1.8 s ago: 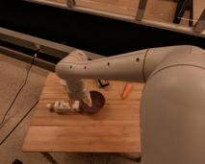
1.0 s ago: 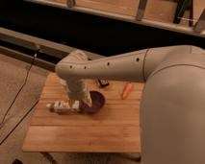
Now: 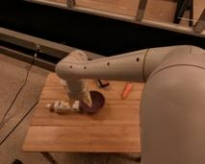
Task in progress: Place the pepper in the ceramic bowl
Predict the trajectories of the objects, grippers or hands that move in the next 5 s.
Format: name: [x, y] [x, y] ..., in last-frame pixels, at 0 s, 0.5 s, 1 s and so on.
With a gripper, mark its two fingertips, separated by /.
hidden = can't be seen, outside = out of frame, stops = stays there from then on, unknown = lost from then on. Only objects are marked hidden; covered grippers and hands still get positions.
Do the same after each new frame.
robot's right gripper: [72, 108]/[92, 106] [72, 108]/[92, 106] [72, 108]/[92, 106] [72, 108]/[92, 106] [76, 107]/[95, 104] [88, 99]/[106, 98] [100, 91]/[117, 91] [106, 87]/[122, 87] [110, 85]/[125, 86] [116, 88]/[131, 90] [119, 89]/[133, 93]

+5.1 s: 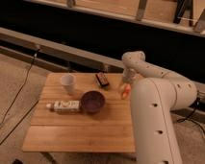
orange pepper: [127, 91] [127, 91] [127, 91] [127, 91] [127, 90] [125, 90] [123, 91] [118, 91] [110, 91] [103, 93] [99, 98]
robot's right gripper: [119, 89]/[133, 93] [119, 89]/[134, 92] [120, 90]/[135, 93] [121, 91]/[135, 94] [122, 91]/[133, 93] [125, 91]/[127, 91] [123, 90]/[124, 90] [117, 91]/[118, 91] [109, 90]/[110, 90] [103, 93]/[104, 93] [99, 98]/[100, 97]

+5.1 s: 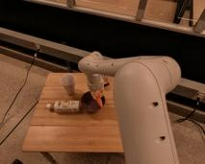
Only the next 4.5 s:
orange pepper: [99, 99] [96, 100] [94, 101] [93, 101] [92, 100] stops
robot's right gripper: [98, 98]/[99, 98] [94, 100]/[95, 100] [92, 102]/[95, 101] [86, 105]/[99, 98] [83, 105]/[101, 96] [84, 105]/[102, 96] [86, 102]/[104, 93] [91, 96]/[110, 89] [95, 93]/[115, 87] [95, 93]/[115, 87]

